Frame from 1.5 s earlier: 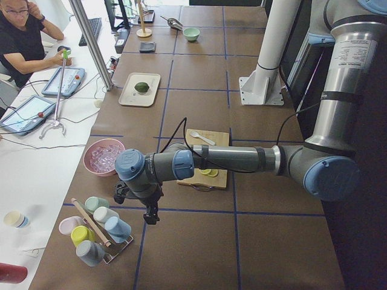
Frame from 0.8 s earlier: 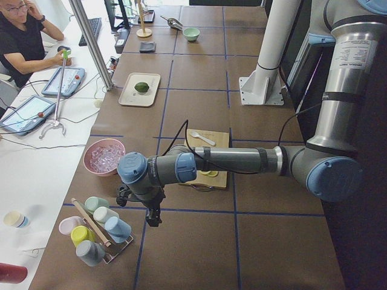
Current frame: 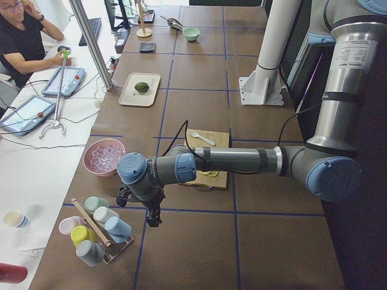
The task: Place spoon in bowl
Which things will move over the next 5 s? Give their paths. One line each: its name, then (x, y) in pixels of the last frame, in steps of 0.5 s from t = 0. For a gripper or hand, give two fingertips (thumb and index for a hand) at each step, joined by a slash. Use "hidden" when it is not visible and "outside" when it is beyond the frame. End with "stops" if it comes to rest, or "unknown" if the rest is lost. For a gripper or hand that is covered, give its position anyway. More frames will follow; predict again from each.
green bowl: (191, 34) (191, 34) (191, 34) (191, 34) (191, 34) (191, 34) (191, 34) (187, 33) (183, 32) (186, 43) (192, 61)
hand on the left: (25, 8)/(22, 2) (25, 8)/(22, 2) (25, 8)/(22, 2) (25, 9)/(22, 3) (26, 10)/(22, 5) (26, 11)/(23, 7) (26, 13)/(23, 9) (24, 13)/(19, 10) (21, 14)/(16, 12) stops
robot's left gripper: (160, 222)/(163, 199) (155, 219)/(160, 196) (147, 213)/(153, 191) (143, 210)/(150, 188) (143, 210)/(149, 188) (143, 210)/(150, 188) (143, 209)/(149, 188) stops
robot's right gripper: (191, 0)/outside outside (188, 5)/(188, 1) (189, 18)/(190, 14) (191, 29)/(192, 24) (192, 34)/(194, 29) (193, 33)/(193, 32) (191, 27)/(191, 27) (186, 29)/(186, 28) (188, 38)/(188, 38) (197, 57)/(197, 57)

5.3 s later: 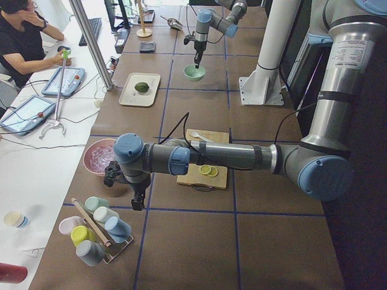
green bowl: (194, 73) (194, 79) (194, 81) (194, 84) stops
robot's left gripper: (142, 207)/(148, 185) (142, 207)/(147, 185) (142, 207)/(147, 185) (141, 206)/(146, 185) (143, 180)/(149, 161) (165, 145)/(169, 129) (183, 140)/(185, 126) (194, 140)/(195, 127) (198, 142)/(199, 129) (201, 143)/(202, 131) (200, 144)/(202, 132)
robot's right gripper: (198, 68)/(198, 68) (197, 76)/(197, 76) (197, 79)/(197, 79) (195, 79)/(198, 75) (191, 72)/(195, 66) (185, 55)/(189, 47) (179, 34)/(180, 26) (178, 23)/(178, 16) (178, 20)/(178, 13) stops

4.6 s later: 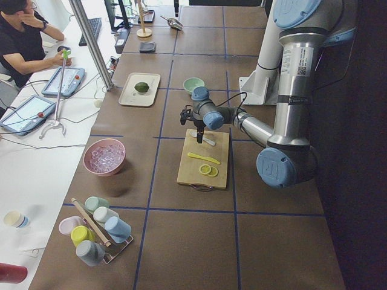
white spoon: (202, 138) (202, 138) (202, 138) (202, 137) (201, 132) (200, 119) (199, 106) (198, 95) (197, 89) (197, 83) (197, 81)
hand on the left: (21, 16)/(15, 14) (20, 15)/(14, 14) (20, 15)/(14, 13) (20, 15)/(14, 14) (21, 15)/(16, 13) (24, 14)/(20, 10) (27, 12)/(24, 7) (28, 11)/(27, 4) (27, 10)/(25, 3) stops
robot's left gripper: (201, 143)/(203, 131) (201, 144)/(202, 132) (201, 144)/(202, 134) (201, 142)/(202, 135) (202, 140)/(202, 137) (202, 137)/(202, 135) (201, 121)/(201, 119) (198, 92)/(197, 90) (198, 81)/(197, 80) stops
robot's right gripper: (178, 18)/(178, 11) (177, 18)/(177, 11) (177, 18)/(177, 11) (177, 18)/(177, 11) (177, 18)/(177, 11) (177, 18)/(177, 11) (177, 17)/(177, 10) (179, 12)/(178, 6) (183, 5)/(181, 0) (183, 2)/outside (183, 1)/outside

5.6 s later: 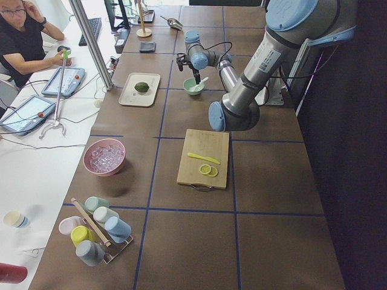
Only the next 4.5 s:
hand on the left: (26, 8)/(24, 2) (27, 9)/(24, 2) (27, 9)/(25, 3) (33, 15)/(32, 9) (40, 21)/(40, 16) (40, 23)/(38, 17) (44, 24)/(44, 23) (48, 25)/(50, 28) (43, 24)/(45, 27) (40, 22)/(42, 25)
robot's left gripper: (198, 85)/(195, 75) (191, 92)/(190, 81) (175, 122)/(179, 110) (165, 156)/(172, 141) (162, 191)/(171, 172) (165, 210)/(172, 189) (170, 217)/(176, 195) (168, 216)/(174, 194) (168, 218)/(174, 196) (168, 220)/(174, 198)
robot's right gripper: (183, 1)/outside (183, 1)/outside (189, 2)/outside stops

